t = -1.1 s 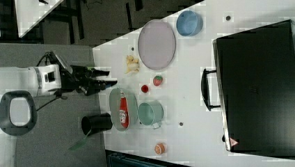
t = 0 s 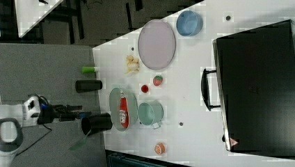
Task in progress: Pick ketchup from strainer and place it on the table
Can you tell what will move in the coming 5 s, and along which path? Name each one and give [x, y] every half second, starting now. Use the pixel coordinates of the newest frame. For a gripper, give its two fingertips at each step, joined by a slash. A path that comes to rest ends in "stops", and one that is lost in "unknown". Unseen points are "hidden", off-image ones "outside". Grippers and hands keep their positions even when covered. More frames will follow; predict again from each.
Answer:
red ketchup bottle: [124, 112] [124, 112] [124, 112] [123, 112] [123, 110] [123, 109] [118, 109] [101, 101] [83, 92] [112, 70] [143, 67]
black robot gripper: [82, 107]/[91, 113] [95, 111]/[103, 116] [109, 115]/[115, 119] [121, 119]/[126, 120] [122, 115]/[126, 117] [123, 111]/[126, 113] [119, 112]/[123, 114] [100, 105]/[105, 107] [82, 97]/[88, 101] [110, 75]/[116, 78] [141, 72]/[146, 76]

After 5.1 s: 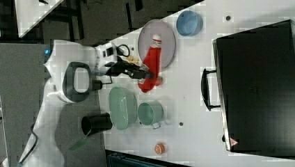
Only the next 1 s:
red ketchup bottle: [151, 66] [160, 75] [168, 83]
black robot gripper: [148, 72]/[153, 76] [158, 80]/[163, 84] [166, 88]/[171, 91]

